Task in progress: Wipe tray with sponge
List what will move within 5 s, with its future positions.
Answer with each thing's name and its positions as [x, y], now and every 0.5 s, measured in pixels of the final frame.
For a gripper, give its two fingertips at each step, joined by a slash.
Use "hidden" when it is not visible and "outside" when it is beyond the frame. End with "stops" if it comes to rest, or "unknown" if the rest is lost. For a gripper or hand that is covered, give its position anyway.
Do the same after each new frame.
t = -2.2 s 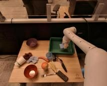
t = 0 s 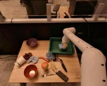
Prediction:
blue sponge: [62, 46] [62, 47] [63, 47] [63, 45] [60, 47] [62, 48] [64, 46] [61, 46] [62, 47] [64, 49] [63, 47]
robot's right gripper: [63, 47]/[62, 45] [62, 46]/[62, 46] [64, 46]/[64, 46] [63, 45]/[63, 45] [61, 46]/[60, 46] [63, 48]/[63, 47] [65, 46]/[64, 45] [62, 45]/[61, 45] [61, 48]/[61, 47] [65, 49]/[64, 48] [63, 47]/[63, 46]

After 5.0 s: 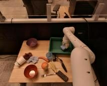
blue sponge: [63, 47] [60, 49] [62, 49] [64, 49] [61, 48] [61, 49] [63, 49] [62, 47] stops
robot's right gripper: [63, 47]/[63, 46] [61, 48]/[60, 48] [63, 50]/[63, 50] [64, 48]/[64, 48] [61, 47]/[61, 47] [61, 49]/[61, 48] [64, 48]/[64, 48] [63, 46]/[63, 46] [61, 48]/[61, 47] [63, 49]/[62, 48] [63, 47]/[63, 47]

